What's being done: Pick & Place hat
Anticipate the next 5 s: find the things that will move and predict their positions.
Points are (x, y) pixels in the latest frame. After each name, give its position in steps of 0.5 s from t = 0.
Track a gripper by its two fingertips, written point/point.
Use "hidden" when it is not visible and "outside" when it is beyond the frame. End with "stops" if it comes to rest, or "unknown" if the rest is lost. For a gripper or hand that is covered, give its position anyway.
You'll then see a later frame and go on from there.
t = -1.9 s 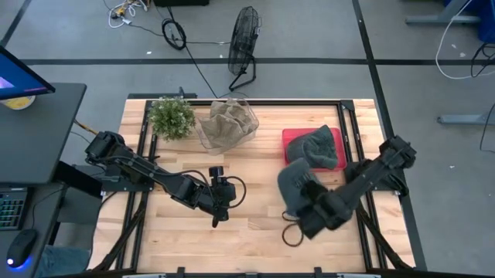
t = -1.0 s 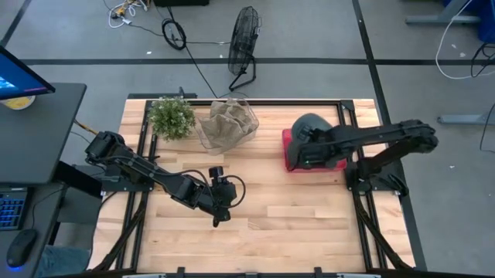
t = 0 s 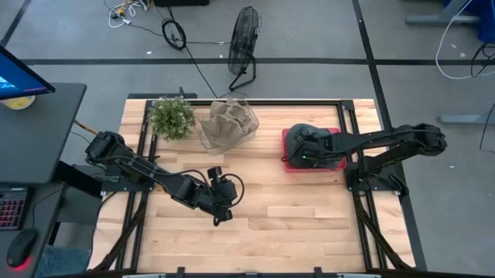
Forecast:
dark gray baseball cap: (309, 145) (309, 147) (309, 149) (309, 151) (308, 152) (308, 154) (308, 156) (305, 156) (302, 156) (304, 155) (305, 151)
crumpled dark gray hat: (312, 148) (313, 149) (314, 151) (314, 153) (315, 154) (316, 156) (317, 158) (314, 156) (312, 154) (311, 154) (312, 148)
red plastic tray: (314, 150) (314, 150) (314, 152) (313, 154) (313, 155) (314, 157) (314, 159) (310, 159) (306, 158) (306, 159) (309, 149)
robot's right gripper: (306, 144)/(304, 143) (293, 142)/(294, 140) (304, 141)/(304, 141) (302, 146)/(302, 146) (302, 142)/(302, 141) (301, 149)/(306, 146) (304, 153)/(312, 150) (295, 150)/(300, 148) (299, 151)/(299, 150) (303, 152)/(303, 152) (303, 144)/(304, 144)

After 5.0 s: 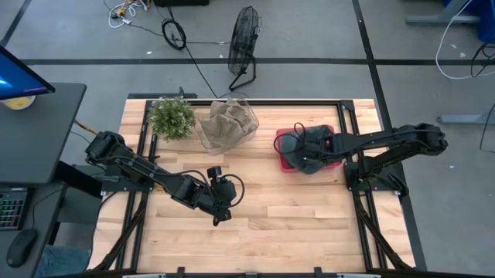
dark gray baseball cap: (305, 151) (305, 151) (305, 149) (307, 149) (307, 148) (306, 146) (306, 145) (303, 141) stops
robot's left gripper: (233, 185)/(235, 195) (234, 186)/(235, 196) (234, 186)/(235, 196) (234, 185)/(236, 195) (234, 184)/(236, 194) (234, 185)/(236, 193) (234, 185)/(236, 193) (234, 183)/(236, 191) (210, 164)/(213, 172) (193, 163)/(196, 171) (198, 155)/(200, 164)
robot's right gripper: (303, 144)/(304, 144) (302, 146)/(306, 142) (297, 152)/(299, 149) (304, 151)/(304, 151) (295, 145)/(296, 145) (300, 171)/(300, 171) (317, 174)/(317, 174) (305, 163)/(305, 163) (300, 148)/(300, 148) (309, 156)/(309, 156) (326, 151)/(326, 150)

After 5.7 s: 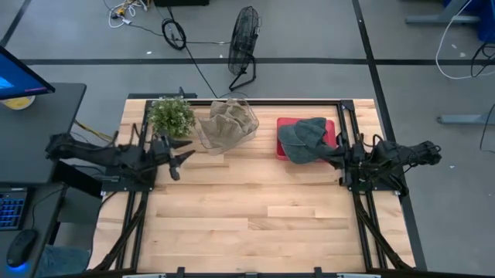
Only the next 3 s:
robot's left gripper: (194, 143)/(196, 152) (190, 143)/(192, 151) (192, 148)/(193, 156) (194, 151)/(195, 159) (193, 153)/(195, 161) (195, 158)/(196, 166) (196, 159)/(197, 166)
robot's right gripper: (318, 156)/(318, 156) (313, 161)/(313, 160) (312, 162)/(312, 161) stops

